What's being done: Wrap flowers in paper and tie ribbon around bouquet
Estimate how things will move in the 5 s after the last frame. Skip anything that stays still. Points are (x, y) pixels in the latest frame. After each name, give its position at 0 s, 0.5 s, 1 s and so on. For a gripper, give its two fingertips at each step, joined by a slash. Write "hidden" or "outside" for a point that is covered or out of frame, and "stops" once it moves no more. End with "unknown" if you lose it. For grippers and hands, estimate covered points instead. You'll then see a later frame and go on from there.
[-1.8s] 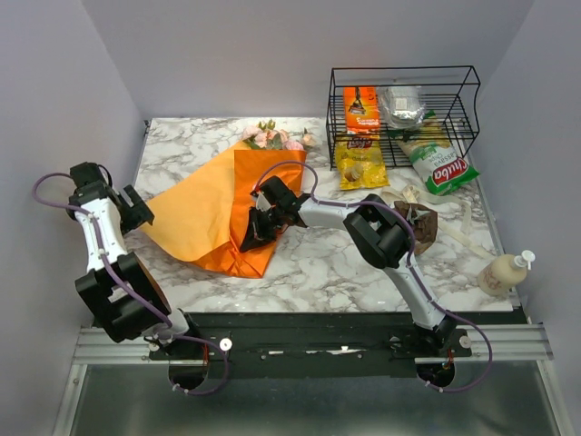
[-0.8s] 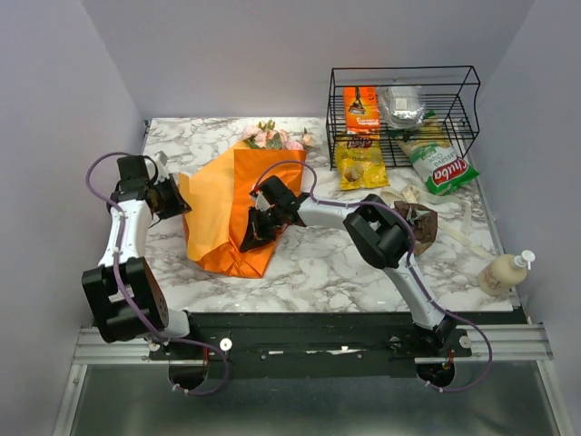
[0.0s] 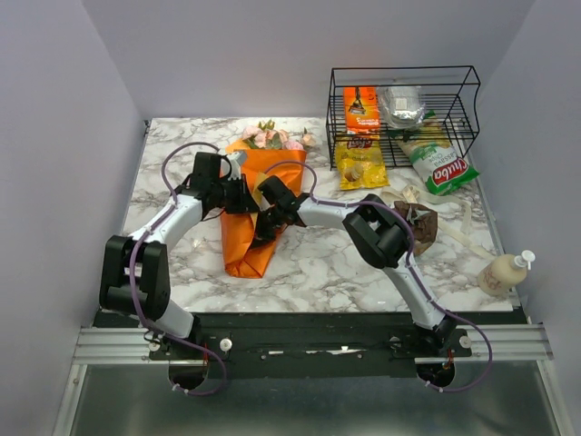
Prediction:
orange wrapping paper: (258, 207) (262, 205) (266, 203) (271, 202) (271, 202) (273, 202) (275, 202) (277, 205) stops
robot's left gripper: (258, 208)/(258, 208) (274, 203)/(274, 203) (273, 202)/(273, 202) (267, 214)/(267, 214) (264, 214)/(264, 214) (267, 216)/(267, 216) (297, 207)/(297, 207) (302, 218)/(302, 218) (303, 221)/(303, 221) (304, 222)/(304, 222) (304, 210)/(317, 218)
robot's right gripper: (242, 249)/(242, 249) (250, 245)/(258, 248) (259, 243)/(266, 247) (261, 231)/(268, 234) (288, 211)/(299, 216) (298, 219)/(304, 221) (299, 221)/(299, 221) (301, 226)/(303, 227) (311, 206)/(322, 212) (305, 199)/(316, 205) (315, 205)/(315, 205)

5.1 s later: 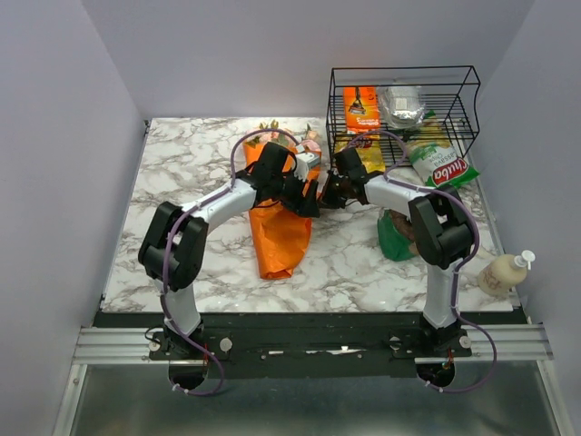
robot's left gripper: (307, 206)/(319, 214) (283, 229)/(291, 237) (285, 237)/(294, 247) (287, 238)/(296, 248) (288, 239)/(297, 248) (287, 253)/(287, 253) (268, 280)/(268, 280) (287, 249)/(287, 249) (267, 245)/(267, 245) (264, 196)/(264, 196) (247, 198)/(247, 198)
robot's right gripper: (316, 205)/(316, 205) (316, 200)/(316, 200) (324, 199)/(324, 199) (329, 191)/(341, 193) (305, 244)/(305, 244) (304, 246)/(304, 246) (305, 245)/(305, 245) (306, 244)/(306, 244) stops

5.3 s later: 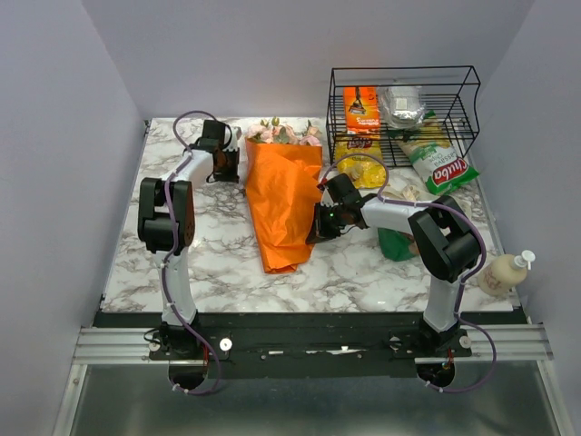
cream ribbon: (444, 218) (444, 218) (444, 218) (444, 218) (444, 218) (444, 218) (444, 218) (444, 218) (444, 218) (444, 218) (442, 206)
robot's left gripper: (237, 181)/(237, 181) (265, 170)/(265, 170) (251, 173)/(251, 173) (249, 171)/(250, 171) (277, 207)/(277, 207) (281, 244)/(281, 244) (281, 256)/(281, 256) stops
robot's right gripper: (309, 241)/(309, 241) (310, 240)/(310, 240) (310, 239)/(310, 239) (310, 237)/(310, 237) (308, 236)/(308, 236) (307, 235)/(307, 235) (312, 229)/(312, 229) (417, 161)/(436, 171) (459, 208)/(473, 225) (463, 213)/(480, 227) (467, 220)/(467, 220)

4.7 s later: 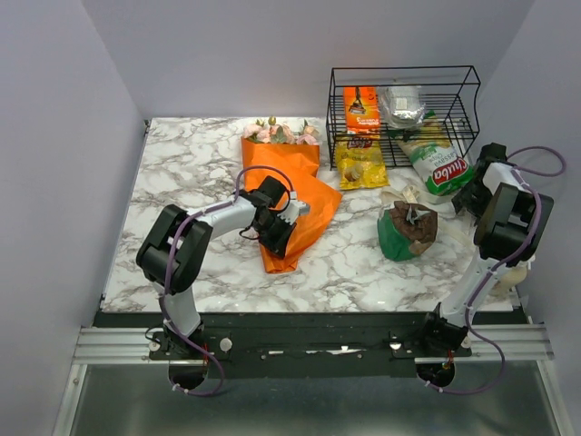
cream ribbon: (444, 218) (440, 199) (418, 172) (345, 120) (311, 175) (295, 194) (290, 209) (290, 215) stops
robot's left gripper: (284, 257)/(284, 257) (284, 257)/(284, 257) (284, 257)/(284, 257) (284, 257)/(284, 257) (284, 257)/(284, 257) (284, 257)/(284, 257) (284, 258)/(284, 258) (284, 257)/(284, 257) (284, 258)/(285, 258) (289, 252)/(293, 256) (244, 197)/(266, 196)
robot's right gripper: (460, 215)/(476, 227) (470, 212)/(470, 212) (455, 80)/(455, 80) (336, 14)/(336, 14) (298, 83)/(298, 83) (258, 127)/(258, 127) (218, 166)/(241, 156) (297, 140)/(327, 138) (306, 201)/(332, 207) (302, 205)/(325, 212) (300, 205)/(323, 211)

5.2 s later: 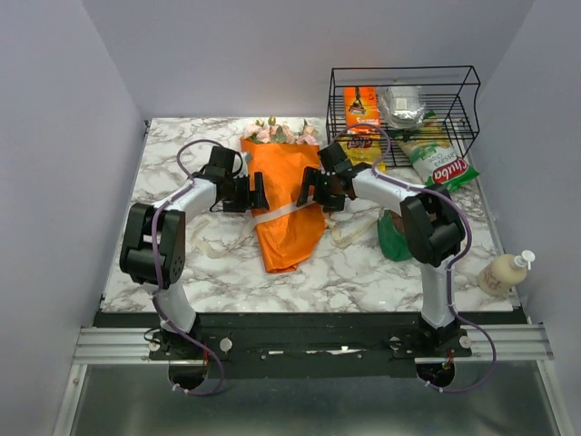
orange wrapping paper: (286, 201) (286, 201) (288, 201) (291, 205) (286, 213) (280, 216) (281, 216) (283, 217) (282, 215) (278, 206) (276, 171)
pink flowers: (280, 133) (280, 133) (273, 136) (277, 139) (277, 144) (277, 147) (275, 147) (273, 147) (269, 147) (262, 135) (264, 90)
cream ribbon: (285, 216) (285, 216) (279, 217) (282, 219) (280, 223) (281, 226) (281, 226) (280, 226) (279, 224) (281, 216) (281, 193)
robot's left gripper: (245, 209)/(267, 207) (253, 208)/(273, 204) (273, 208)/(278, 206) (278, 206)/(278, 206) (277, 214)/(277, 214) (281, 214)/(281, 214) (280, 215)/(280, 215) (264, 197)/(278, 194) (246, 219)/(257, 221) (247, 220)/(259, 223) (249, 191)/(261, 199)
robot's right gripper: (298, 205)/(322, 211) (295, 204)/(319, 210) (287, 200)/(310, 205) (297, 209)/(321, 213) (287, 212)/(308, 216) (270, 214)/(291, 217) (282, 216)/(282, 216) (284, 215)/(284, 215) (283, 216)/(283, 216) (278, 206)/(278, 206) (276, 171)/(276, 171)

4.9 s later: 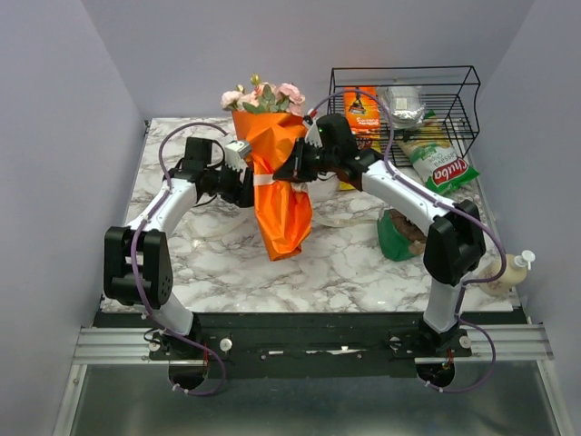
orange wrapping paper: (276, 177) (277, 131) (282, 120) (288, 108) (294, 103) (304, 107) (306, 108) (299, 140) (290, 179) (283, 210) (280, 221)
pink flowers: (263, 98) (271, 35) (285, 24) (299, 13) (314, 9) (334, 7) (337, 6) (315, 48) (289, 100) (270, 139) (265, 151)
cream ribbon: (281, 196) (287, 168) (289, 160) (291, 152) (294, 145) (300, 137) (301, 135) (290, 159) (275, 189) (266, 213) (267, 224)
robot's left gripper: (249, 194)/(262, 201) (241, 170)/(251, 182) (248, 179)/(252, 193) (262, 213)/(267, 230) (268, 225)/(274, 252) (306, 209)/(318, 239) (334, 194)/(347, 221) (299, 197)/(299, 197) (246, 187)/(246, 187) (238, 211)/(238, 211) (246, 227)/(246, 227)
robot's right gripper: (277, 177)/(277, 177) (277, 136)/(277, 136) (278, 116)/(278, 116) (282, 114)/(282, 114) (286, 110)/(286, 110) (302, 114)/(302, 114) (300, 116)/(300, 116) (304, 138)/(304, 138) (290, 189)/(290, 189) (282, 208)/(282, 208) (278, 220)/(286, 221)

